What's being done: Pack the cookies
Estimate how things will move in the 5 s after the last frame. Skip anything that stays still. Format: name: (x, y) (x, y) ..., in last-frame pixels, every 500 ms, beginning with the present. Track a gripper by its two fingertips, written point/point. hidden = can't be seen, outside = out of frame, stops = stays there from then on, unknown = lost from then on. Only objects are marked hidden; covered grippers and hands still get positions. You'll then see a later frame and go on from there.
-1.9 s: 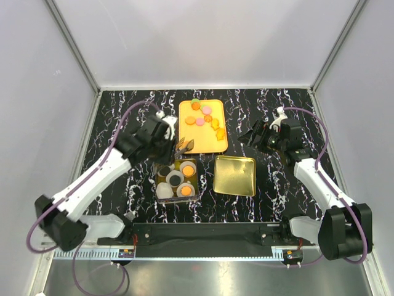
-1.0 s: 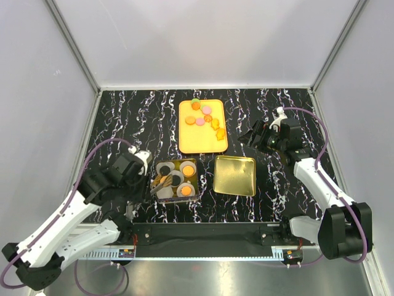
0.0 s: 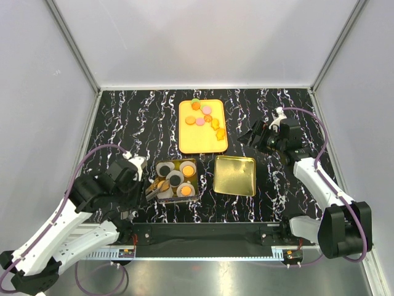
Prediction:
black tongs: (150, 192) (150, 194) (150, 194) (151, 194) (150, 168) (144, 130) (145, 136) stops
robot's left gripper: (139, 201)/(146, 203) (139, 203)/(146, 205) (138, 202)/(147, 205) (138, 202)/(147, 204) (139, 175)/(149, 176) (138, 134)/(150, 132) (133, 138)/(149, 134) (133, 123)/(151, 117) (186, 136)/(205, 138) (206, 159)/(223, 164) (207, 161)/(224, 165)
robot's right gripper: (238, 139)/(253, 144) (238, 139)/(253, 144) (238, 139)/(253, 144) (238, 139)/(253, 144) (238, 139)/(253, 144) (238, 139)/(252, 144) (238, 140)/(253, 145) (244, 141)/(260, 148) (252, 159)/(266, 165) (254, 168)/(262, 172) (255, 172)/(258, 174)

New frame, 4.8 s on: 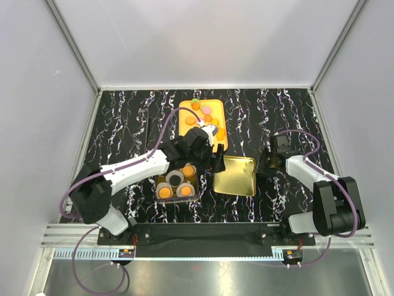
Santa tin lid with gold inside: (235, 176) (233, 171) (231, 165) (229, 159) (227, 156) (216, 150) (213, 147) (213, 146) (210, 144) (207, 143) (205, 145)
robot's left gripper: (207, 163)/(224, 168) (207, 158)/(224, 160) (207, 155)/(222, 156) (219, 151)/(225, 150) (219, 152)/(220, 151) (203, 143)/(205, 143) (201, 143)/(203, 142) (201, 143)/(203, 143) (201, 141)/(202, 140) (192, 136)/(206, 134) (163, 99)/(178, 94)
robot's right gripper: (254, 171)/(260, 174) (255, 174)/(255, 174) (252, 165)/(252, 165) (251, 159)/(251, 159) (248, 153)/(259, 158) (221, 157)/(239, 152) (201, 170)/(217, 158) (204, 167)/(216, 156) (208, 161)/(211, 157) (207, 158)/(208, 157) (202, 156)/(203, 155)

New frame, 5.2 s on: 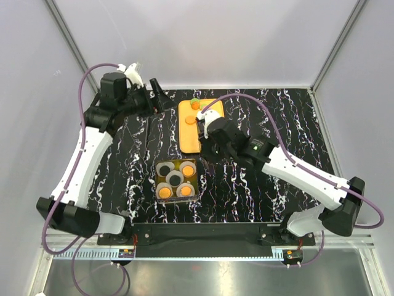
Santa tin lid with gold inside: (205, 147) (196, 154) (183, 158) (174, 164) (172, 170) (172, 175) (172, 175) (172, 175) (175, 173) (179, 175) (183, 175)
robot's left gripper: (159, 108)/(175, 103) (146, 126)/(163, 122) (145, 158)/(162, 153) (149, 164)/(166, 160) (152, 164)/(166, 158) (153, 170)/(166, 163) (147, 170)/(161, 162) (150, 177)/(164, 167) (154, 176)/(168, 167) (157, 178)/(170, 170) (158, 178)/(171, 170)
robot's right gripper: (202, 154)/(203, 153) (198, 156)/(199, 156) (188, 160)/(189, 160) (180, 165)/(180, 165) (180, 170)/(180, 170) (180, 174)/(180, 174) (181, 173)/(181, 174) (182, 172)/(182, 173) (186, 171)/(186, 172) (190, 172)/(191, 174) (193, 171)/(195, 175)

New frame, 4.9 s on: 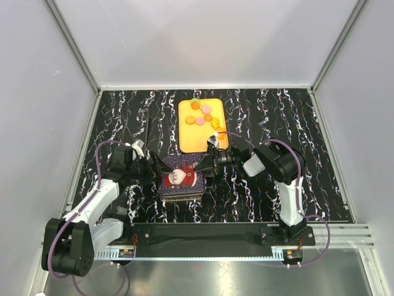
square cookie tin with paper cups: (180, 179) (180, 179) (181, 179) (181, 179) (182, 179) (184, 179) (186, 178) stops
robot's left gripper: (158, 178)/(171, 170) (158, 178)/(171, 170) (158, 177)/(172, 169) (158, 177)/(172, 169) (159, 177)/(172, 170) (162, 178)/(175, 171) (163, 178)/(177, 172) (165, 179)/(178, 173) (166, 182)/(177, 176) stops
robot's right gripper: (193, 170)/(194, 174) (195, 171)/(197, 175) (196, 171)/(199, 175) (201, 175)/(207, 179) (202, 173)/(208, 176) (200, 172)/(204, 174) (200, 169)/(205, 171) (196, 166)/(205, 168) (193, 167)/(205, 169) (192, 170)/(206, 168) (192, 170)/(207, 168)

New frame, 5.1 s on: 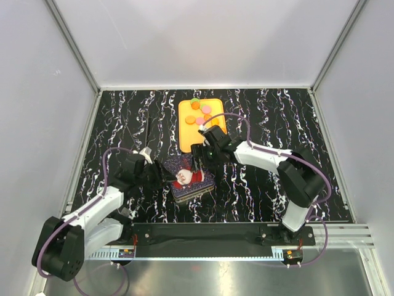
robot's left gripper: (169, 183)/(176, 178) (164, 180)/(177, 174) (159, 176)/(171, 168) (166, 167)/(173, 161) (167, 168)/(173, 163) (170, 182)/(175, 178) (173, 180)/(177, 176) (165, 184)/(172, 181) (177, 166)/(177, 166) (182, 167)/(182, 167) (182, 167)/(182, 167)
robot's right gripper: (192, 170)/(207, 168) (191, 171)/(206, 167) (191, 171)/(206, 167) (193, 170)/(207, 167) (194, 170)/(209, 167) (189, 160)/(203, 158) (189, 154)/(200, 153) stops

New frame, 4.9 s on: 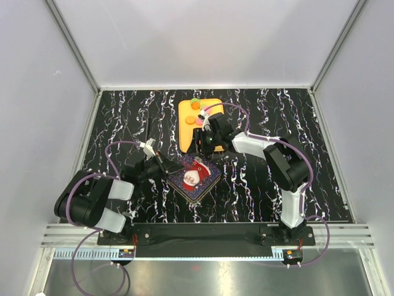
robot's left gripper: (183, 166)/(183, 166) (180, 168)/(180, 168) (181, 165)/(181, 165) (189, 167)/(189, 167) (188, 171)/(188, 171) (170, 159)/(170, 159) (164, 179)/(164, 179) (164, 161)/(164, 161) (166, 175)/(166, 175) (166, 165)/(167, 165) (157, 149)/(174, 150)
robot's right gripper: (188, 153)/(196, 152) (200, 154)/(216, 154) (213, 172)/(229, 175) (208, 167)/(221, 170) (210, 164)/(221, 166) (213, 163)/(221, 164) (213, 163)/(222, 164) (214, 162)/(222, 164) (214, 162)/(222, 163) (215, 162)/(226, 163) (227, 142)/(246, 143)

